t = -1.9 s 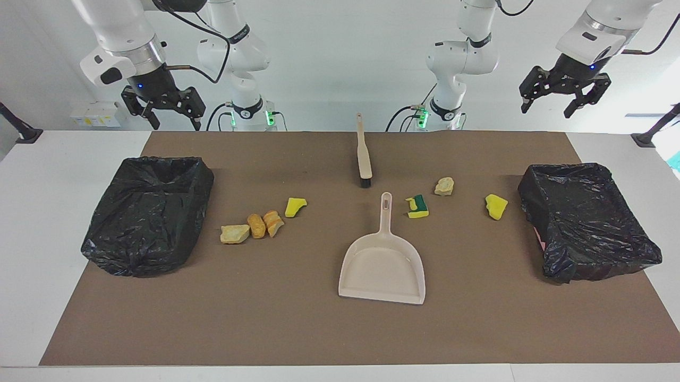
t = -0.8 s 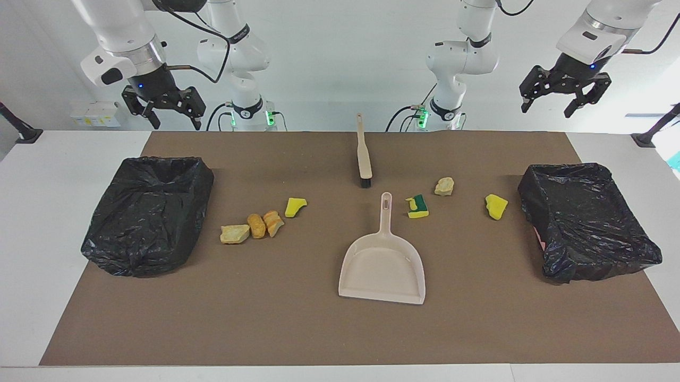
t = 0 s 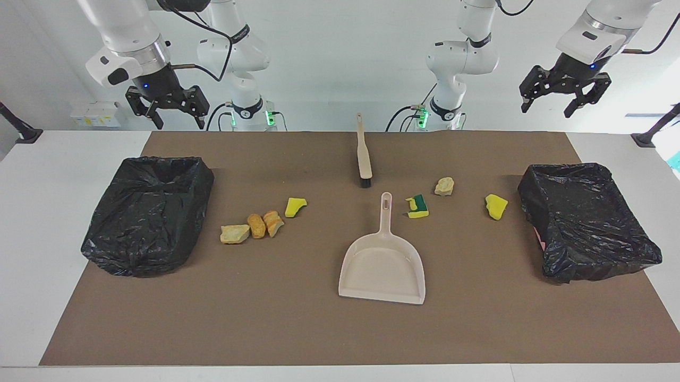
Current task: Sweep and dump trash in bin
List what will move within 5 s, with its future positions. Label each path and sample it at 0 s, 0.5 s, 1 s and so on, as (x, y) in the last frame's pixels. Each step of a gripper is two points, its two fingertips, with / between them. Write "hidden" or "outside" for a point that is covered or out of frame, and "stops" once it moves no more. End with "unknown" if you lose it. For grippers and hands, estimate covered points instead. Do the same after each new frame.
robot's left gripper: (527, 110)/(567, 114) (527, 110)/(567, 114) (527, 110)/(567, 114) (527, 110)/(567, 114) (524, 110)/(564, 114) (473, 107)/(510, 112) (402, 114)/(432, 115) (379, 119)/(407, 120) (362, 124)/(387, 125) (350, 129)/(375, 130) (349, 129)/(373, 130)
robot's right gripper: (162, 127)/(201, 127) (164, 127)/(202, 127) (165, 127)/(203, 126) (162, 126)/(200, 126) (169, 137)/(207, 136) (206, 158)/(242, 154) (254, 176)/(288, 172) (308, 188)/(341, 185) (355, 203)/(386, 202) (368, 213)/(398, 213) (376, 214)/(396, 213)

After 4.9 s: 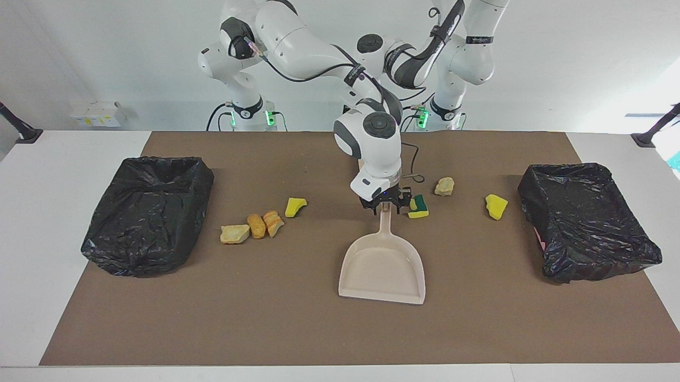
beige dustpan: (382, 260) (385, 264) (376, 258) (364, 246) (343, 218) (333, 210) (327, 203) (325, 199) (327, 199) (330, 201) (343, 202)
beige hand brush: (363, 154) hidden hidden (420, 167) (473, 182) (509, 187) (513, 188) (497, 189) (463, 191) (423, 191) (395, 182)
green and yellow sponge: (418, 207) (418, 207) (418, 207) (418, 207) (418, 207) (418, 207) (418, 207) (418, 207) (415, 206) (389, 202) (353, 192)
yellow sponge piece: (496, 206) (496, 206) (496, 206) (496, 206) (496, 206) (496, 206) (496, 206) (486, 209) (453, 212) (410, 210) (378, 191)
tan bread piece: (444, 187) (444, 187) (444, 187) (444, 187) (444, 187) (444, 187) (444, 187) (444, 187) (437, 186) (427, 182) (425, 182)
robot's left gripper: (349, 129)/(373, 130) (354, 131)/(366, 131) (367, 126)/(374, 126) (405, 143)/(412, 141) (448, 156)/(456, 153) (488, 162)/(496, 159) (489, 162)/(496, 158) (483, 161)/(490, 158) (450, 161)/(457, 160) (416, 162)/(423, 163) (392, 155)/(399, 156)
robot's right gripper: (376, 213)/(398, 212) (375, 219)/(385, 219) (363, 215)/(373, 213) (324, 203)/(334, 198) (301, 180)/(308, 172) (287, 188)/(292, 180) (286, 190)/(289, 181) (285, 191)/(286, 182) (286, 193)/(287, 185) (288, 195)/(289, 187) (300, 200)/(300, 192)

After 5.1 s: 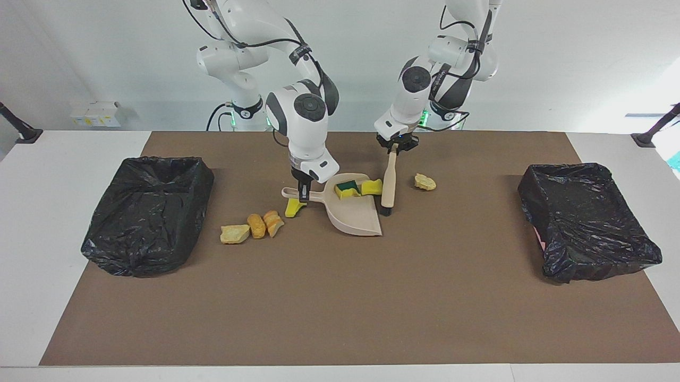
beige dustpan: (345, 203) (344, 205) (339, 206) (332, 202) (329, 198) (334, 199) (344, 199) (349, 199) (341, 199) (331, 198) (332, 198)
beige hand brush: (390, 180) (398, 174) (416, 166) (449, 160) (459, 160) (448, 168) (411, 178) (389, 183) (383, 183) (381, 183) (386, 184)
green and yellow sponge: (346, 190) (342, 203) (336, 210) (328, 205) (325, 202) (330, 202) (340, 203) (345, 204) (336, 204) (327, 202) (327, 202)
yellow sponge piece: (372, 187) (363, 192) (353, 194) (344, 190) (342, 187) (345, 187) (356, 187) (361, 187) (353, 187) (341, 187) (341, 186)
tan bread piece: (425, 183) (425, 183) (430, 180) (445, 175) (450, 175) (436, 179) (401, 188) hidden (371, 193) stops
robot's left gripper: (387, 153)/(394, 154) (376, 144)/(384, 145) (399, 135)/(406, 133) (422, 134)/(428, 129) (431, 131)/(436, 127) (426, 149)/(432, 145) (391, 160)/(397, 158) (375, 156)/(382, 156) stops
robot's right gripper: (303, 202)/(304, 194) (307, 203)/(307, 195) (294, 207)/(294, 199) (289, 201)/(289, 192) (285, 197)/(285, 189) (292, 199)/(292, 191) (301, 202)/(301, 194) (305, 204)/(305, 196) (300, 203)/(300, 194) (288, 201)/(288, 193) (287, 201)/(286, 193)

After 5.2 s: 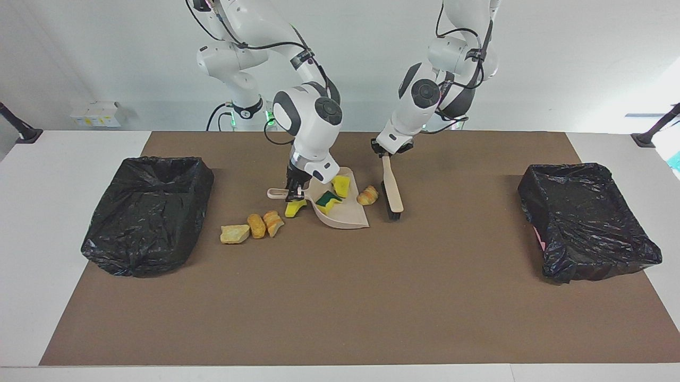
beige dustpan: (333, 197) (341, 196) (342, 198) (330, 197) (312, 194) (266, 191) (208, 182) (153, 177) (118, 182) (107, 186) (102, 184)
beige hand brush: (390, 185) (384, 182) (379, 183) (382, 176) (388, 162) (373, 145) (369, 142) (368, 142) (368, 146) stops
green and yellow sponge: (327, 202) (337, 201) (338, 203) (326, 202) (307, 200) (265, 198) (208, 189) (153, 183) (115, 186) (104, 188) (103, 187)
yellow sponge piece: (341, 186) (349, 185) (350, 185) (338, 182) (321, 178) (281, 173) (226, 164) (175, 160) (143, 166) (136, 173) (133, 173)
tan bread piece: (368, 196) (368, 194) (362, 198) (351, 197) (336, 192) (297, 188) (241, 179) (188, 174) (154, 183) (162, 195) (177, 197)
robot's left gripper: (379, 157)/(386, 157) (375, 153)/(382, 153) (366, 157)/(373, 157) (374, 148)/(381, 147) (376, 136)/(383, 135) (362, 121)/(369, 121) (359, 119)/(365, 119) (357, 119)/(364, 118) (358, 125)/(365, 125) (364, 160)/(391, 159) (410, 171)/(442, 171)
robot's right gripper: (289, 201)/(288, 193) (298, 202)/(297, 194) (299, 202)/(298, 194) (294, 205)/(294, 197) (262, 202)/(262, 193) (210, 199)/(211, 189) (149, 192)/(151, 181) (99, 181)/(102, 171) (39, 173)/(45, 163) (43, 166)/(50, 157) (36, 160)/(41, 151)

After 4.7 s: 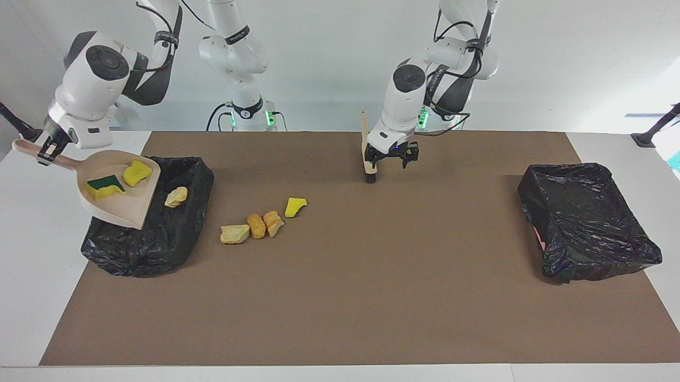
beige dustpan: (106, 185) (100, 184) (101, 173) (102, 163) (95, 161) (126, 169) (166, 174) (200, 180) (239, 183) (295, 190) (346, 209)
green and yellow sponge: (104, 187) (102, 187) (111, 180) (121, 172) (141, 202) stops
yellow sponge piece: (137, 172) (131, 173) (144, 172) (158, 172) (159, 182) (159, 183) hidden hidden (159, 183) stops
robot's left gripper: (375, 168)/(403, 168) (429, 165)/(462, 166) (479, 148)/(514, 148) (511, 132)/(549, 133) (518, 128)/(557, 128) (519, 128)/(558, 129) stops
robot's right gripper: (43, 163)/(49, 154) (36, 159)/(41, 150) (37, 149)/(42, 140) (45, 130)/(50, 120) (37, 126)/(42, 117) (63, 136)/(69, 128) (108, 144)/(115, 137) (154, 148)/(164, 142) (211, 141)/(222, 138) (279, 142)/(290, 140) (336, 165)/(346, 164)

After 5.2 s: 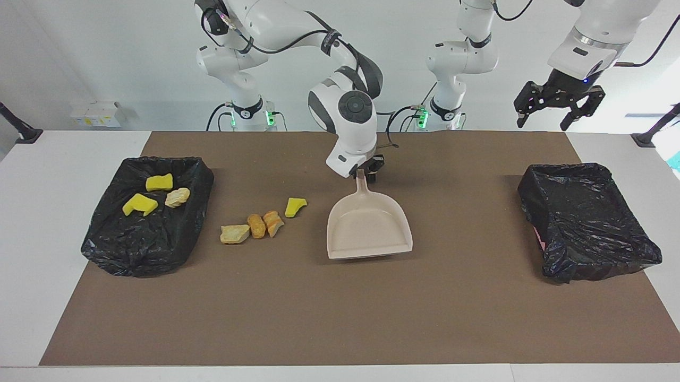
beige dustpan: (368, 221) (374, 235) stops
beige hand brush: (368, 150) hidden hidden (368, 150) (368, 150) (368, 150) (368, 150) (367, 150) (366, 150) (360, 150) (347, 152)
robot's left gripper: (523, 125)/(563, 127) (523, 125)/(563, 127) (522, 125)/(562, 127) (521, 124)/(561, 126) (499, 140)/(539, 144) (442, 172)/(479, 178) (394, 184)/(426, 191) (365, 196)/(394, 201) (357, 202)/(385, 206) (366, 208)/(379, 210) (375, 212)/(385, 213)
robot's right gripper: (355, 177)/(365, 176) (363, 193)/(373, 192) (350, 189)/(378, 186) (346, 164)/(375, 162) (342, 135)/(369, 136) (344, 123)/(369, 124) (349, 126)/(373, 126) (352, 130)/(371, 129) (361, 132)/(368, 132) (356, 133)/(363, 133) (342, 128)/(349, 128)

